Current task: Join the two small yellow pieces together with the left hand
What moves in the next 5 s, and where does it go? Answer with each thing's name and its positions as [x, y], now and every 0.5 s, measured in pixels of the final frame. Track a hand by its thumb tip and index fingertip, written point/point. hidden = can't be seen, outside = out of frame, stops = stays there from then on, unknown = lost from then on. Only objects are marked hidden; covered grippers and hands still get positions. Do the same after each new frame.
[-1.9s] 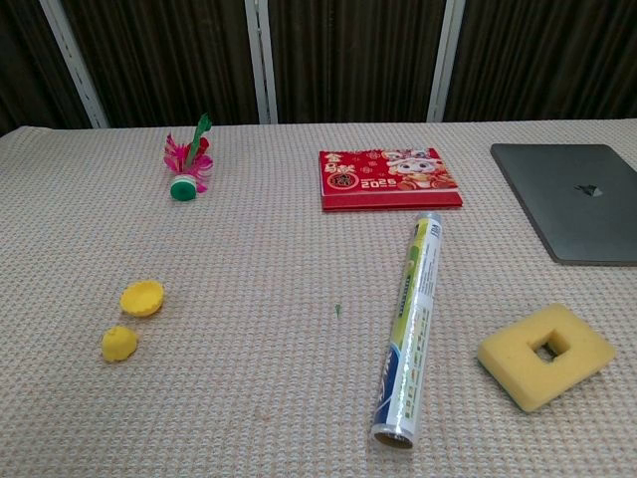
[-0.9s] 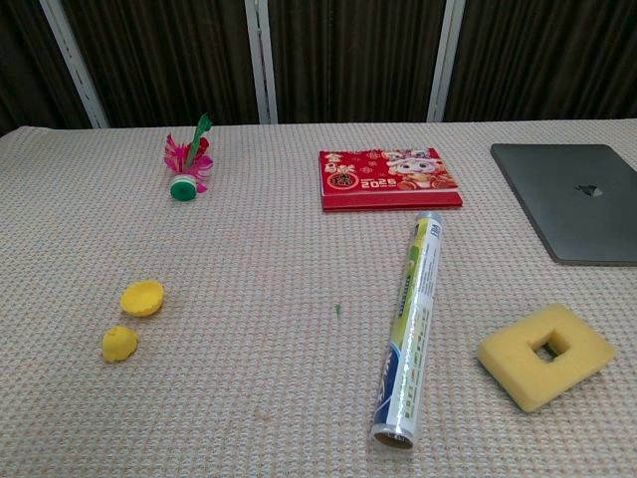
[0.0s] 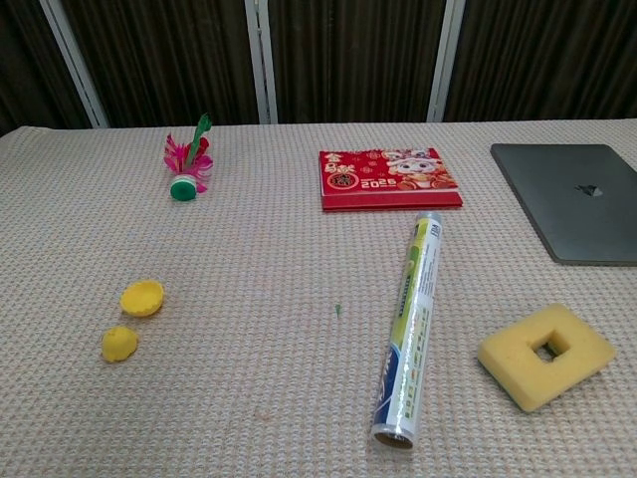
left robot hand: outside [35, 308]/[67, 224] [89, 344]/[117, 273] [85, 337]/[97, 291] [100, 334]/[102, 299] [114, 340]/[116, 308] [121, 341]/[121, 311] [127, 342]/[131, 309] [124, 349]/[132, 309] [130, 355]/[138, 317] [128, 358]/[131, 328]

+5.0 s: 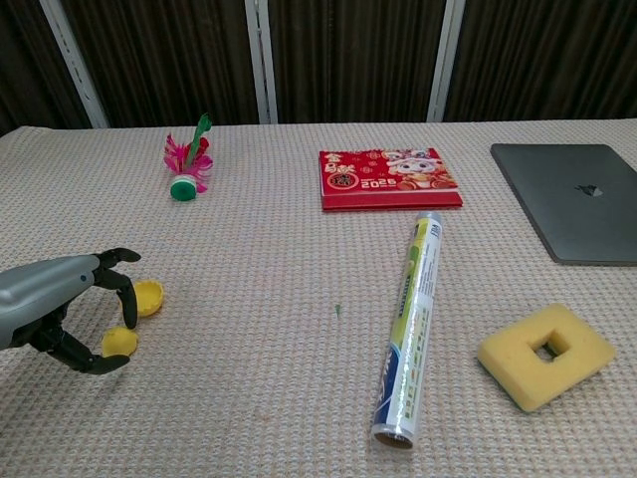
small yellow toy chick: [119, 344] [119, 344] [119, 344] [120, 344] [122, 342] [122, 341] [124, 344] [126, 342] [123, 336] [104, 306] [111, 286]
left robot hand: [128, 358]/[131, 328] [124, 349]/[126, 325] [115, 346]/[117, 322] [111, 346]/[114, 322] [114, 347]/[110, 329] [111, 351]/[107, 323] [123, 357]/[122, 325] [129, 354]/[128, 324] [126, 348]/[124, 318] [107, 318]/[104, 289] [114, 297]/[111, 269]

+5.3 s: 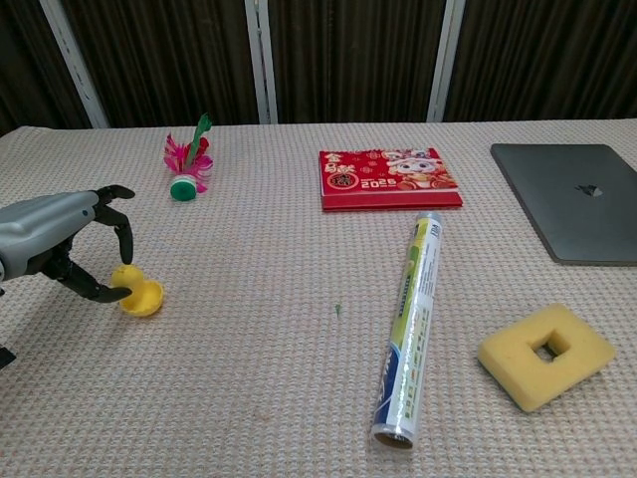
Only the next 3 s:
small yellow toy chick: [127, 280] [127, 297] [135, 296] [142, 294] stops
left robot hand: [130, 291]/[127, 263] [130, 309]/[128, 280] [138, 307]/[135, 278] [144, 308]/[145, 268] [114, 288]/[130, 219] [61, 239]/[83, 157] outside

